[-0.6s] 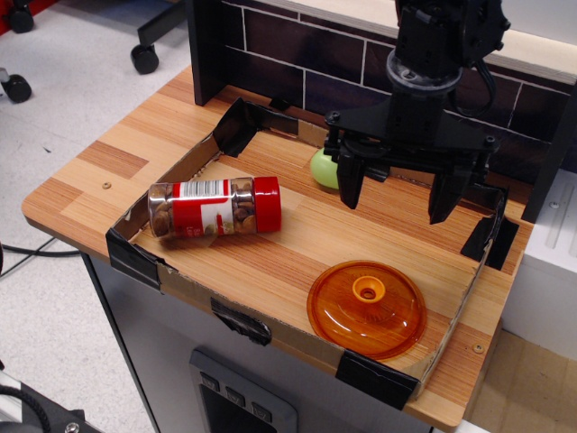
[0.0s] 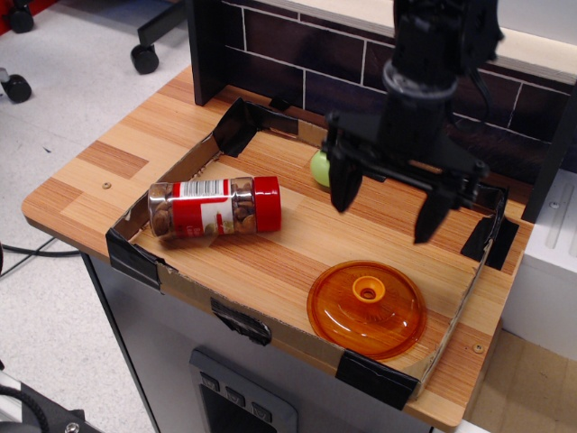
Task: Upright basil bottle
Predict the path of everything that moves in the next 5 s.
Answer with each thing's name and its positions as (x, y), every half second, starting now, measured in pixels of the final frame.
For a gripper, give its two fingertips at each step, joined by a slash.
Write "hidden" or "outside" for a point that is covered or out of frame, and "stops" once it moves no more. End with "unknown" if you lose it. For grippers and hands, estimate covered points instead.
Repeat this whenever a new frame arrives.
basil bottle with red cap: (215, 207) (215, 207) (215, 207) (215, 207) (215, 208) (215, 209) (226, 204) (253, 190) (280, 176) (260, 182) (260, 182)
black robot gripper: (341, 211)/(420, 242) (320, 198)/(384, 234) (300, 185)/(347, 227) (280, 171)/(311, 219) (269, 181)/(294, 228) (264, 195)/(284, 237) (265, 185)/(285, 225) (266, 156)/(288, 195) (267, 126)/(290, 165) (252, 114)/(281, 152) (258, 74)/(298, 114)

